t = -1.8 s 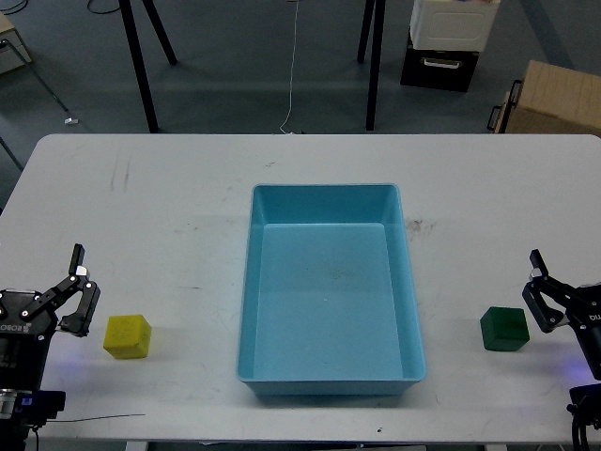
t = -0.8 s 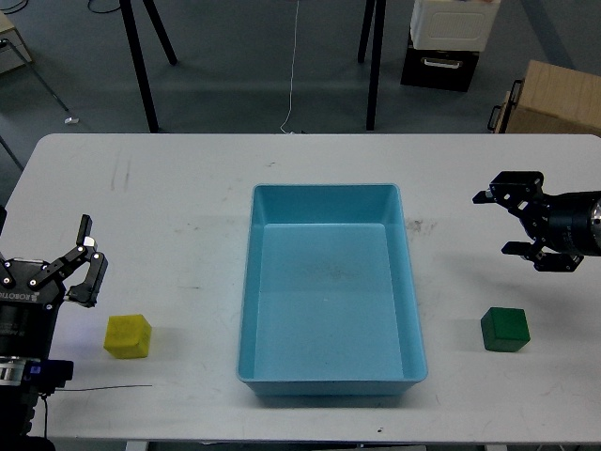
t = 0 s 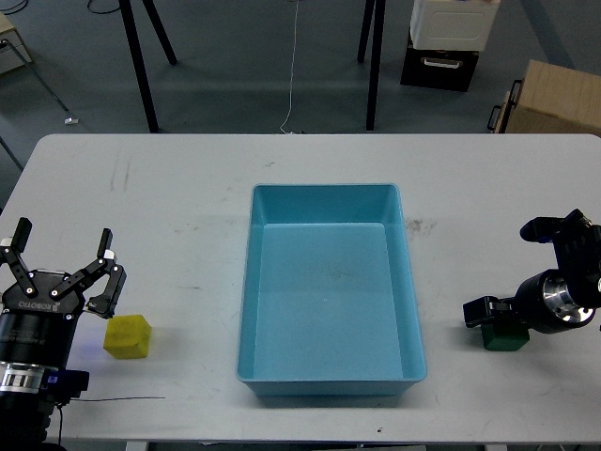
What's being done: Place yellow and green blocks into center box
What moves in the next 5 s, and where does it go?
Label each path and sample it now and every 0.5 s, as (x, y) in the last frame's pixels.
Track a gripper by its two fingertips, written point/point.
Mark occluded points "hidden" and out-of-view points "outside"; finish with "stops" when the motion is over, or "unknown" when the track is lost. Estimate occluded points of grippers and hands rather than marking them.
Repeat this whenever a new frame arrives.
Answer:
green block: (504, 329) (418, 296) (332, 264) (313, 303) (315, 312) stops
left gripper: (25, 220)/(107, 231) (33, 224)/(113, 236) (40, 229)/(119, 240) (49, 227)/(127, 240) (60, 215)/(138, 230) (58, 195)/(138, 212) (53, 177)/(135, 196) outside outside (165, 217)/(215, 196) (136, 266)/(162, 261)
right gripper: (468, 318)/(479, 308) (385, 286)/(395, 277) (303, 255)/(312, 246) (281, 274)/(291, 263) (359, 160)/(353, 111) outside (592, 267)/(599, 257) (597, 270)/(599, 261) (597, 263)/(599, 254) (592, 257)/(599, 248) (591, 261)/(599, 252)

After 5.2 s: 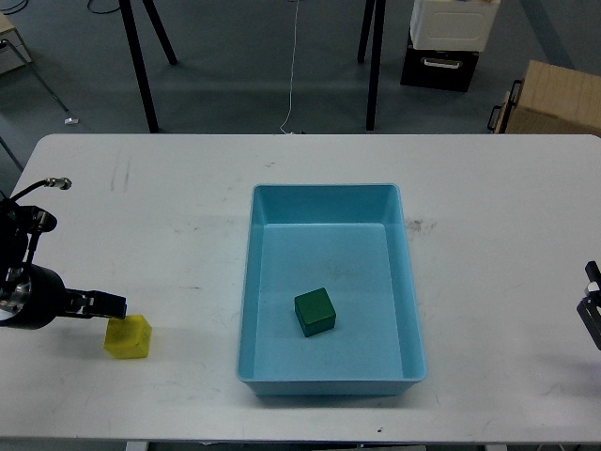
yellow block: (127, 336) (127, 336) (127, 336) (132, 309) (189, 280) (300, 308) (330, 305) (360, 302) (358, 334) (366, 353) (368, 355)
left gripper: (115, 303)/(123, 309) (130, 309)/(139, 317) (139, 321)/(148, 330) (146, 300)/(155, 308) (201, 272)/(210, 281) (314, 298)/(321, 312) (344, 294)/(349, 308) (375, 291)/(378, 304) (370, 304)/(374, 318) (340, 188)/(352, 190) (246, 56)/(277, 38)
right gripper: (591, 264)/(599, 255) (591, 268)/(599, 259) (588, 271)/(599, 262) (585, 275)/(599, 266) (591, 278)/(599, 269) (598, 279)/(599, 269) (596, 281)/(599, 271) (594, 283)/(599, 273) (593, 288)/(599, 279) (591, 280)/(599, 271) (587, 263)/(599, 254)

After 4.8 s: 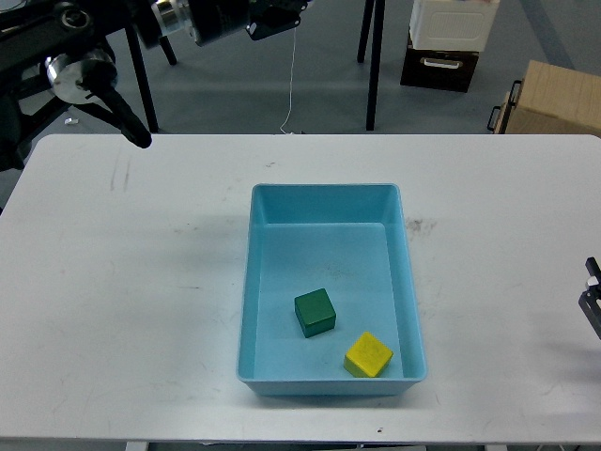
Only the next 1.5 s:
left gripper: (286, 21)/(308, 0) (178, 114)/(225, 102) (71, 207)/(142, 204) (26, 260)/(109, 263)
right gripper: (591, 260)/(599, 251) (581, 268)/(599, 259) (571, 277)/(599, 267) (561, 280)/(599, 271)

